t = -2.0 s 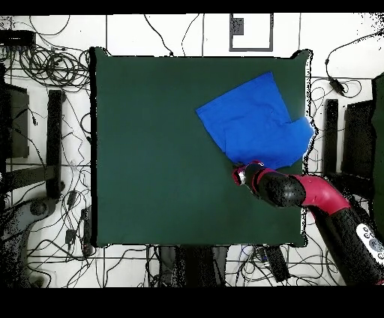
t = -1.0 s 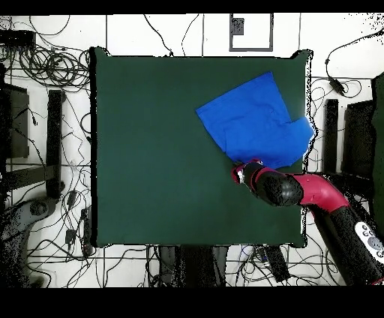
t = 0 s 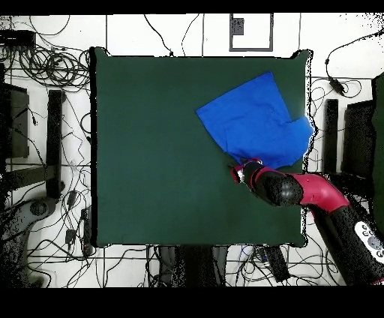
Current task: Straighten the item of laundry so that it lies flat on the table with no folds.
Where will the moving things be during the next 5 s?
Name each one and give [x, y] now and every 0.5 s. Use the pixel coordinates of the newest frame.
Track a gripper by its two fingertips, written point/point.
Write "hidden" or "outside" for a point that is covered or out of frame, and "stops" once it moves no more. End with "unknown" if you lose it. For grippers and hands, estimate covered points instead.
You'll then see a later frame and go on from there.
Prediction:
gripper: [230, 164]/[240, 160] [234, 163]/[243, 159] [253, 157]/[263, 153] [256, 155]/[267, 151] [254, 155]/[265, 151] [251, 153]/[262, 149] [244, 152]/[255, 147] [240, 150]/[251, 145] [243, 152]/[253, 147] [240, 153]/[251, 149] [238, 156]/[248, 151]

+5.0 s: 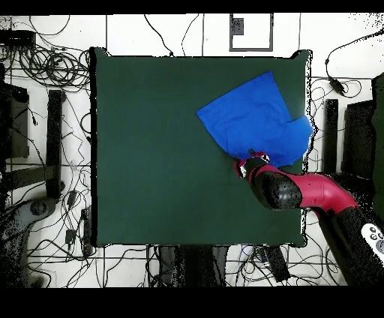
gripper: [238, 156]/[248, 151] [238, 159]/[248, 155] [237, 167]/[247, 162] [234, 167]/[244, 164] [234, 167]/[244, 163] [243, 163]/[243, 163] [243, 163]/[243, 163] [243, 163]/[243, 163] [235, 161]/[235, 161] [234, 159]/[234, 159] [233, 158]/[233, 158]

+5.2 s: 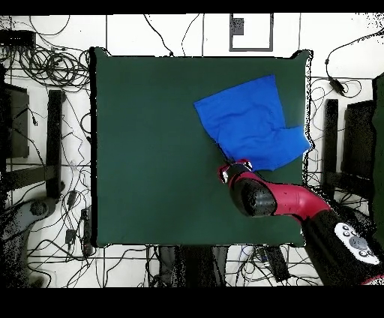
blue T-shirt: [249, 127] [244, 128] [241, 129] [235, 129] [227, 129] [219, 129] [219, 129] [221, 129] [228, 128] [233, 130] [233, 134]
gripper: [228, 159]/[228, 159] [218, 156]/[218, 156] [212, 152]/[212, 152] [207, 153]/[207, 153] [194, 148]/[194, 148] [183, 144]/[183, 144] [183, 144]/[183, 144] [189, 144]/[189, 144] [214, 144]/[214, 144] [231, 149]/[231, 149] [223, 159]/[223, 159]

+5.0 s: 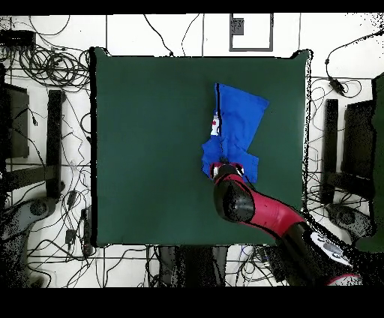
gripper: [223, 159]/[223, 159] [217, 163]/[217, 163] [217, 163]/[217, 163] [216, 162]/[216, 162] [209, 158]/[209, 158] [211, 149]/[211, 149] [210, 146]/[210, 146] [210, 146]/[210, 146] [206, 145]/[218, 145] [206, 144]/[218, 144] [203, 143]/[215, 143]

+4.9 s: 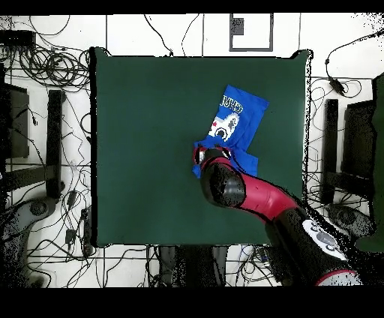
gripper: [204, 143]/[216, 144] [216, 135]/[228, 136] [246, 121]/[258, 124] [261, 119]/[273, 123] [260, 115]/[272, 119] [263, 110]/[276, 114] [263, 110]/[276, 114] [261, 111]/[273, 115] [256, 111]/[269, 115] [251, 115]/[264, 119] [240, 117]/[253, 121]

